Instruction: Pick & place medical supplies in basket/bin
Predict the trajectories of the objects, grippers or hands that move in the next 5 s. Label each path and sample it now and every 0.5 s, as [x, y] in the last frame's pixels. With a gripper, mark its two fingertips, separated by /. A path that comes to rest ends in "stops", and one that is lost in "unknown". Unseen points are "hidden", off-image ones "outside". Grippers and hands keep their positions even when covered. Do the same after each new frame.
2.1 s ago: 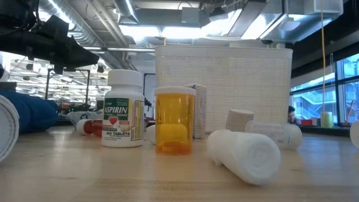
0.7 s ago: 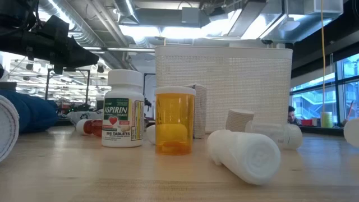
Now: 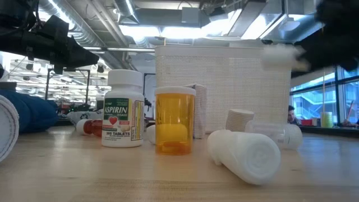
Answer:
white gauze roll: [285, 58] [245, 27] [221, 8] hidden hidden hidden hidden hidden hidden hidden hidden
robot's left gripper: [98, 62]/[100, 59] [98, 62]/[100, 60] [98, 62]/[100, 60] [98, 62]/[100, 60] [98, 62]/[100, 60] [98, 62]/[100, 60] [98, 62]/[100, 60] [98, 62]/[100, 60] [98, 62]/[100, 60] [100, 45]/[98, 40] [99, 53]/[91, 44]
robot's right gripper: [291, 45]/[294, 56] outside [222, 35]/[228, 39] [230, 87]/[235, 89] [233, 107]/[238, 107] [234, 112]/[238, 112] [232, 111]/[239, 113] [201, 79]/[210, 84] [195, 10]/[200, 25] outside/[225, 10] [244, 3]/[245, 15]

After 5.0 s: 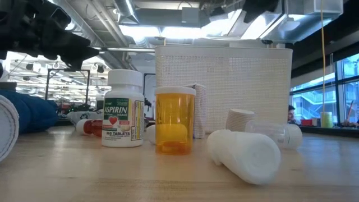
dark amber medicine bottle with white cap: [95, 127] [95, 127] [95, 127] [95, 127] [95, 127] [95, 127] [94, 127] [100, 120] [134, 86] [168, 53] [188, 33]
robot's left gripper: [99, 53]/[91, 44] [95, 85]/[84, 80] [99, 107]/[90, 106] [93, 122]/[83, 123] [96, 127]/[86, 128] [99, 120]/[92, 120] [92, 131]/[81, 133] [97, 124]/[91, 123] [153, 20]/[151, 11] [170, 6]/[171, 2] [179, 52]/[176, 56]
robot's right gripper: [244, 3]/[245, 15] [246, 10]/[248, 22] [246, 10]/[248, 23] [246, 10]/[248, 23] [247, 11]/[249, 23] [250, 13]/[252, 25] [250, 13]/[252, 25] [250, 13]/[252, 25] [261, 12]/[261, 23] stops

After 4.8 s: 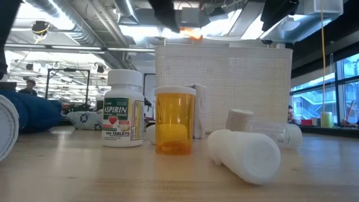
white mesh basket: [223, 90] [217, 89] [212, 89] [208, 89] stops
robot's left gripper: [177, 33]/[177, 35] [185, 79]/[179, 80] [193, 91]/[186, 92] [198, 96]/[190, 98] [194, 102]/[186, 103] [196, 102]/[188, 104] [198, 102]/[188, 105] [200, 95]/[190, 98] [199, 69]/[193, 76] [181, 4]/outside outside
robot's right gripper: [261, 14]/[263, 23] [261, 14]/[263, 24] [259, 15]/[262, 24] [259, 15]/[262, 24] [259, 15]/[262, 24] [259, 15]/[262, 24] [259, 15]/[262, 24] [260, 15]/[262, 24] [259, 15]/[262, 24] [255, 7]/[257, 18] outside/[260, 8]

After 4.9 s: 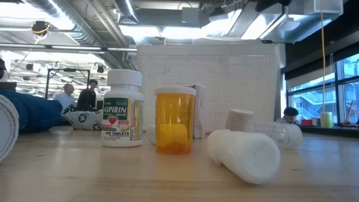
clear plastic bottle with white cap: [273, 135] [273, 135] [278, 136] [285, 136] [271, 38] hidden hidden hidden hidden hidden hidden
robot's right gripper: outside/[257, 2] [270, 42]/[262, 56] [275, 114]/[265, 115] [272, 135]/[265, 135] [247, 13]/[244, 31] outside [206, 62]/[211, 65] [204, 104]/[209, 105] [202, 111]/[209, 112] [200, 110]/[210, 112] [193, 73]/[202, 79]

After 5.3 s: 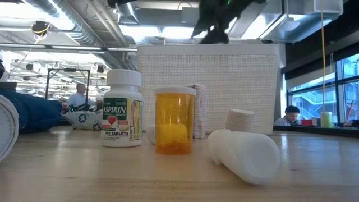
orange pill bottle with white lid: [174, 121] [174, 121] [174, 121] [174, 121] [174, 121] [174, 121] [173, 121] [172, 121] [173, 71] [180, 16] hidden
robot's left gripper: outside outside [151, 7]/outside [155, 15]/[151, 2] [154, 15]/[151, 1] [154, 14]/[151, 1] [154, 15]/[150, 1] [154, 15]/[151, 1] [155, 12]/outside outside outside
robot's right gripper: [189, 32]/[195, 42] outside/[188, 5] [189, 12]/[182, 33] [174, 46]/[163, 61] [170, 61]/[157, 74] [171, 73]/[159, 83] [169, 76]/[160, 86] [167, 79]/[160, 87] [178, 54]/[172, 66] outside [193, 9]/[194, 13]

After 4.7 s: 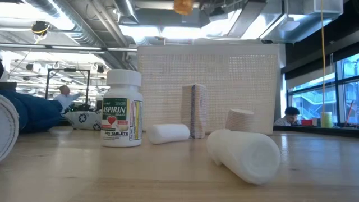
robot's right gripper: outside [188, 32]/[190, 36] [177, 73]/[181, 74] [183, 99]/[186, 100] [186, 108]/[189, 107] [190, 109]/[195, 107] [188, 109]/[195, 106] [177, 74]/[185, 76] outside/[151, 12] outside/[129, 9] [116, 37]/[129, 55]

